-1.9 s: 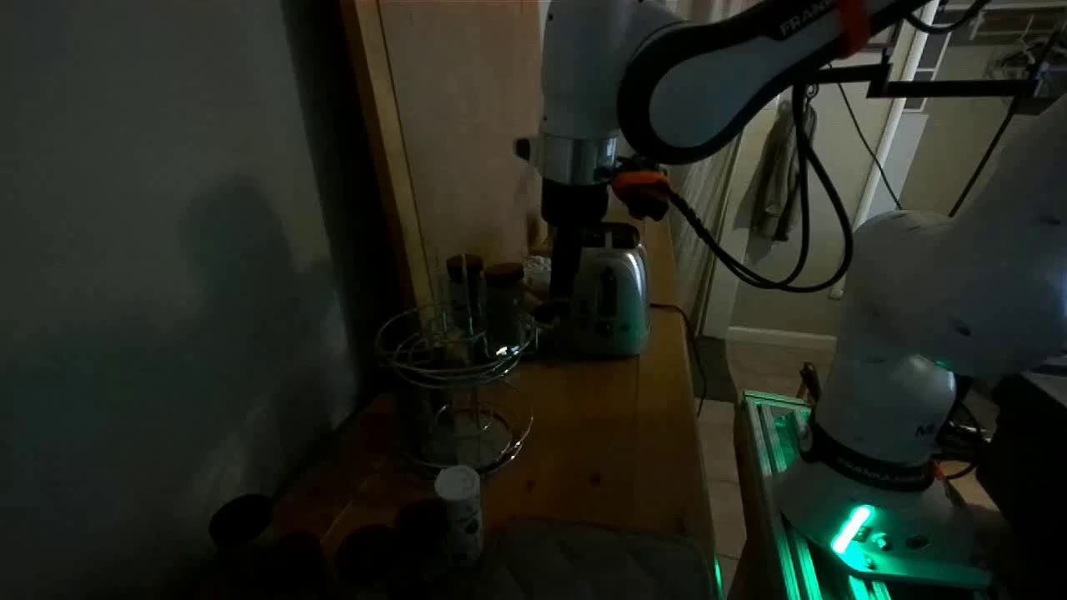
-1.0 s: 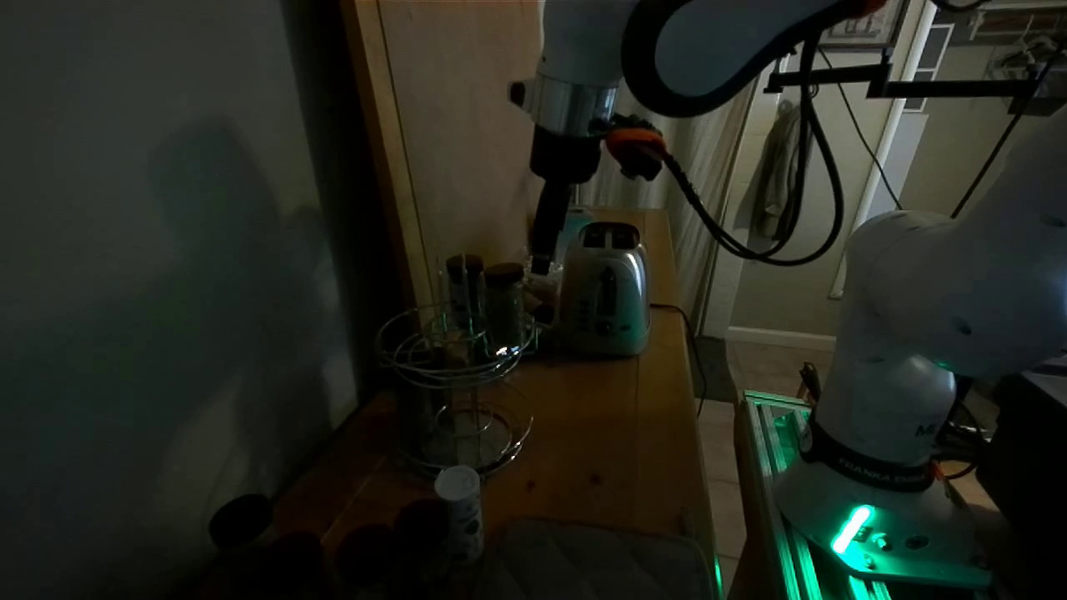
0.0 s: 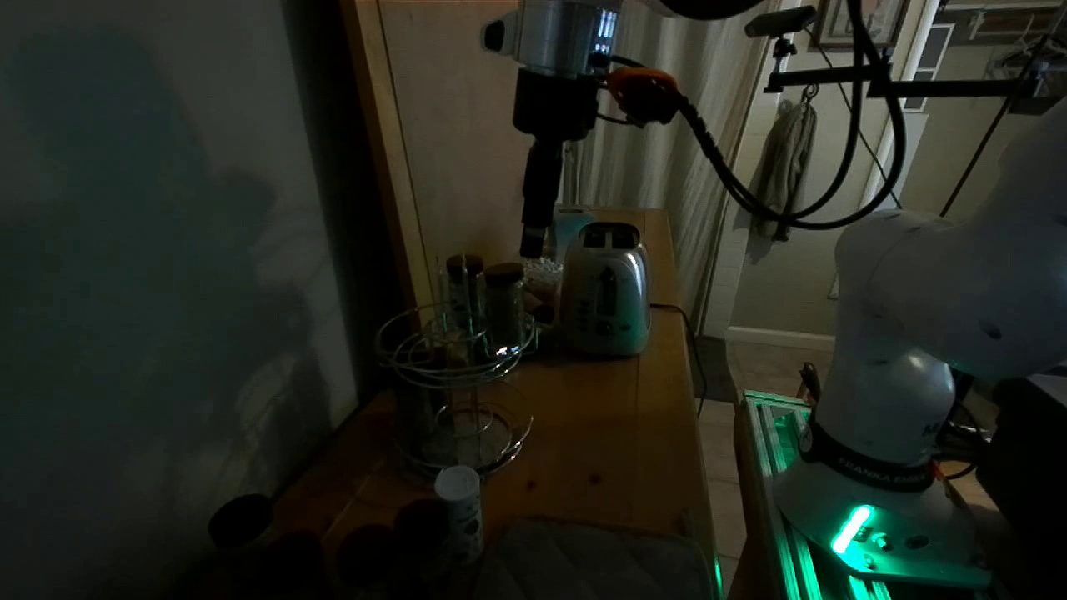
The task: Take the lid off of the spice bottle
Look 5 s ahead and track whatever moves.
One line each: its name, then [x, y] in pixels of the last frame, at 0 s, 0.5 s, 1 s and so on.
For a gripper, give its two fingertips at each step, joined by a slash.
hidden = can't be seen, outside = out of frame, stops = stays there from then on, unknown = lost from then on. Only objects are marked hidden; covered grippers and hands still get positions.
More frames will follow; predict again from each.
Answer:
black spice bottle lid: [504, 273] [504, 273] [503, 273] [501, 273] [499, 271] [496, 267] [497, 268] [499, 270] [493, 251] [503, 222] [527, 233]
gripper: [535, 221]/[530, 253] [520, 241]/[515, 274] [506, 261]/[500, 288] [500, 269]/[496, 287] [494, 259]/[490, 277] [492, 255]/[488, 273] [495, 263]/[491, 283] [495, 265]/[491, 282] [490, 249]/[486, 265] [491, 213]/[486, 227] [550, 217]/[551, 232]

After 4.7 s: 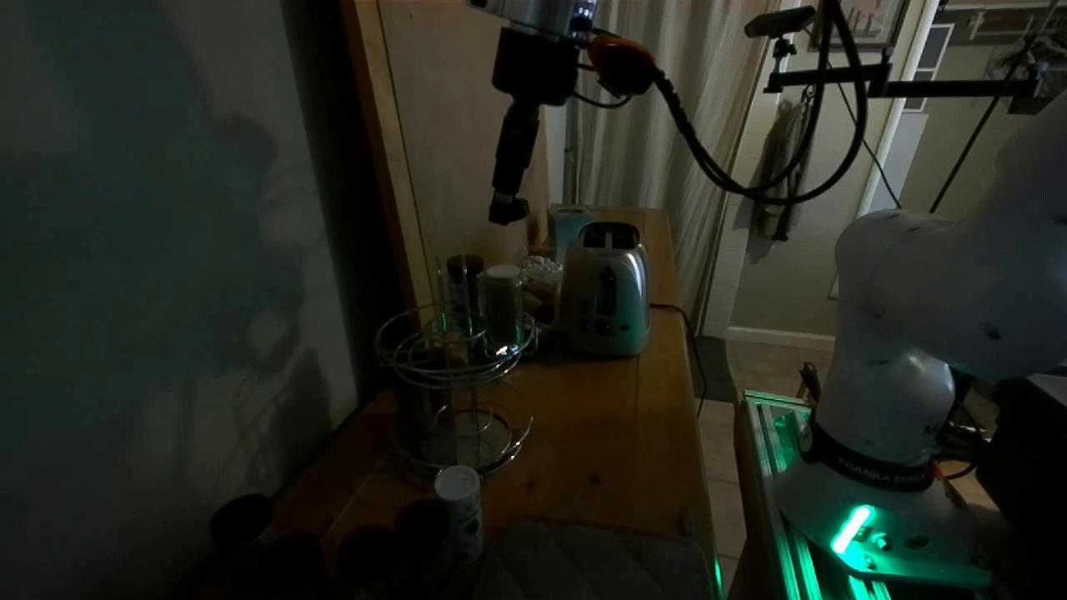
black spice bottle lid: [509, 212] [536, 244] [563, 277] [585, 310] [584, 339] [605, 380] [637, 456] [656, 516] [659, 548] [661, 579] [662, 590]
gripper: [503, 206]/[498, 220] [569, 229]/[574, 244] [579, 276]/[596, 295] [568, 308]/[597, 329] [559, 333]/[594, 354] [576, 375]/[616, 394] [610, 454]/[664, 468] [626, 543]/[682, 555] [617, 573]/[686, 589] [577, 552]/[680, 580] [576, 396]/[668, 421]

